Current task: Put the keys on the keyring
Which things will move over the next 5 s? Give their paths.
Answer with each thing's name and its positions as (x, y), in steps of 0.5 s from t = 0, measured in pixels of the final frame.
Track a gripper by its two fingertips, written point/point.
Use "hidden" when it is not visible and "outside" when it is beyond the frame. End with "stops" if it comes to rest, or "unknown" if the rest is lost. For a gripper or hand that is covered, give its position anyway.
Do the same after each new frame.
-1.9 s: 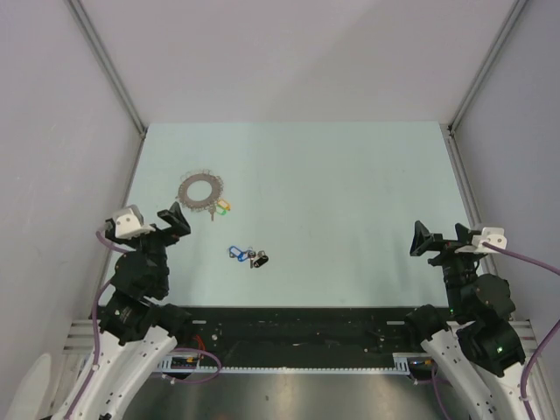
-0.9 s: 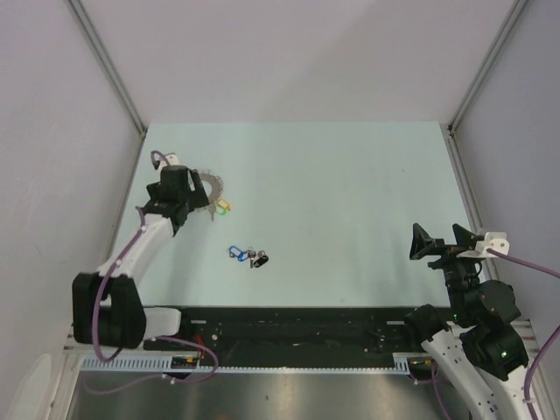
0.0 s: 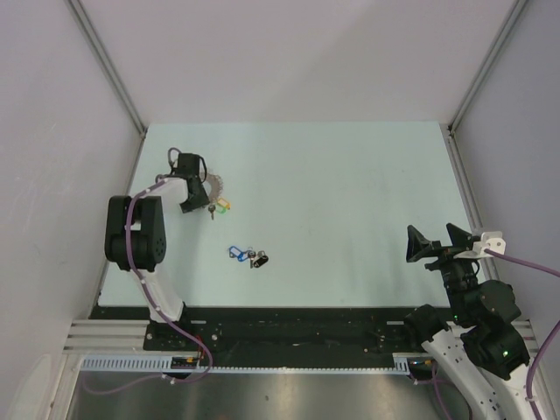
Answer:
metal disc with keyrings: (200, 191) (234, 202) (288, 224) (331, 246) (325, 251) (322, 251) (322, 251) (324, 251) (324, 251) (323, 249) (326, 256)
robot's left gripper: (192, 209)/(202, 206) (214, 204)/(214, 204) (286, 218)/(286, 218) (306, 257)/(306, 257) (287, 246)/(301, 254) (256, 234)/(284, 243) (236, 242)/(264, 250) (232, 242)/(260, 247) (229, 244)/(257, 246) (235, 243)/(262, 247) (238, 245)/(264, 249)
robot's right gripper: (411, 225)/(447, 222) (408, 226)/(444, 222) (402, 228)/(438, 222) (386, 219)/(421, 212) (355, 230)/(385, 223) (327, 252)/(346, 244) (310, 261)/(318, 254) (298, 259)/(303, 253) (303, 256)/(303, 256) (301, 245)/(301, 245) (306, 255)/(308, 253)

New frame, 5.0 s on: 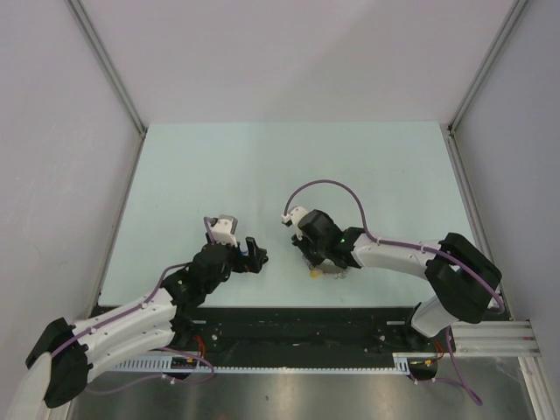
robot's left gripper: (238, 245)/(264, 249) (239, 246)/(265, 251) (235, 246)/(261, 249) (235, 246)/(261, 249) (247, 245)/(271, 253) (264, 244)/(283, 259) (251, 237)/(273, 250) (249, 242)/(272, 253) (249, 243)/(272, 254) (253, 244)/(275, 256) (283, 251)/(294, 271)
robot's right gripper: (306, 255)/(308, 253) (305, 260)/(308, 256) (306, 259)/(309, 255) (309, 255)/(309, 255) (304, 244)/(304, 244) (305, 248)/(305, 248) (310, 262)/(311, 261) (314, 264)/(317, 260) (317, 265)/(317, 265) (313, 253)/(313, 253) (312, 252)/(312, 252)

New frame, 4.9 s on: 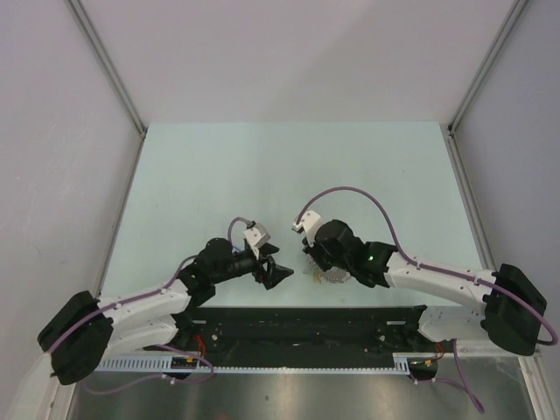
metal disc with keyrings: (330, 262) (325, 261) (324, 261) (322, 260) (316, 257) (308, 253) (307, 250) (309, 252) (311, 253) (308, 253) (305, 257)
robot's left gripper: (279, 249)/(293, 269) (301, 257)/(303, 265) (303, 251)/(305, 260) (308, 251)/(309, 258) (307, 254)/(307, 254) (302, 241)/(302, 241) (299, 247)/(299, 247) (299, 262)/(299, 262) (296, 261)/(296, 261) (301, 252)/(301, 252) (301, 251)/(301, 251)
robot's right gripper: (312, 251)/(312, 251) (311, 252)/(311, 252) (311, 253)/(311, 253) (311, 251)/(311, 251) (310, 250)/(310, 250) (314, 243)/(321, 237) (309, 251)/(321, 241) (316, 249)/(330, 241) (314, 257)/(325, 248) (309, 250)/(314, 244) (305, 246)/(309, 240)

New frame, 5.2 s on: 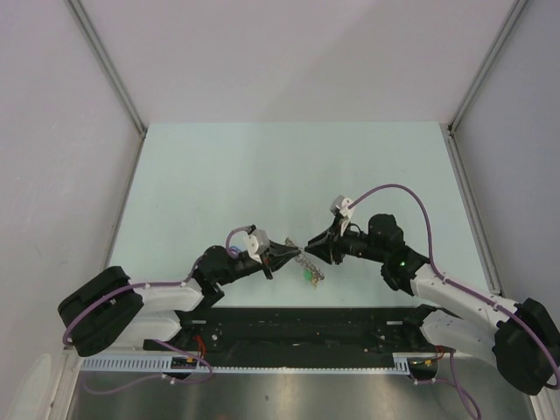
metal disc with keyrings: (304, 259) (303, 259) (300, 256) (304, 262) (299, 255) (301, 255) (300, 259) (298, 263) stops
robot's left gripper: (300, 250)/(300, 250) (300, 249)/(300, 249) (302, 249)/(302, 249) (304, 251)/(304, 251) (275, 224)/(289, 244) (272, 241)/(284, 259) (288, 251)/(293, 267) (302, 255)/(303, 263) (305, 258)/(305, 262) (306, 261)/(306, 261) (296, 259)/(296, 259)
robot's right gripper: (305, 247)/(308, 242) (304, 249)/(306, 245) (303, 251)/(304, 248) (303, 251)/(303, 251) (301, 244)/(301, 244) (314, 250)/(314, 250) (311, 258)/(311, 258) (308, 262)/(308, 262) (308, 262)/(308, 262) (307, 263)/(308, 261) (310, 247)/(312, 244)

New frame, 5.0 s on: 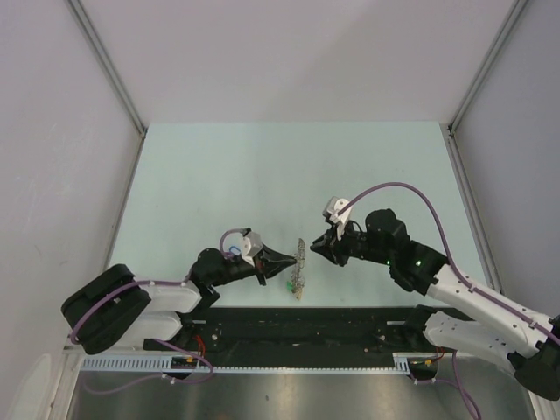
robot's right gripper: (310, 247)/(312, 244) (302, 264)/(306, 257) (298, 261)/(300, 258) (299, 276)/(299, 275) (304, 256)/(308, 251) (300, 250)/(304, 245) (306, 242)/(308, 240) (306, 253)/(306, 253) (300, 260)/(300, 260) stops

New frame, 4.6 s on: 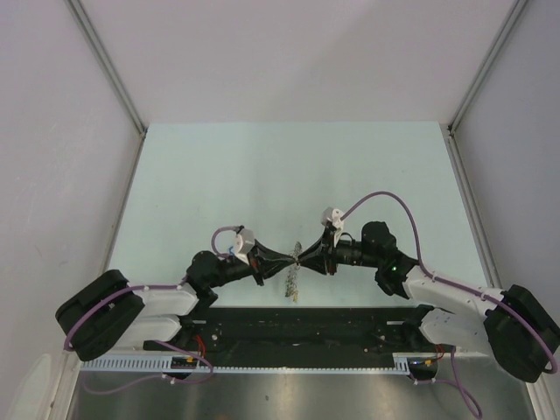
robot's left gripper: (295, 258)/(295, 258) (296, 260)/(296, 260) (288, 244)/(292, 256) (270, 236)/(279, 252) (268, 238)/(280, 257) (279, 246)/(287, 264) (287, 249)/(294, 265) (295, 251)/(298, 260) (297, 256)/(298, 260) (300, 261)/(300, 261) (296, 258)/(296, 258)
robot's right gripper: (296, 261)/(298, 257) (297, 260)/(297, 260) (297, 251)/(297, 251) (298, 250)/(298, 250) (301, 252)/(301, 252) (300, 252)/(300, 252) (302, 254)/(302, 254) (301, 258)/(301, 258) (301, 260)/(301, 260) (302, 263)/(302, 263) (300, 255)/(302, 244)

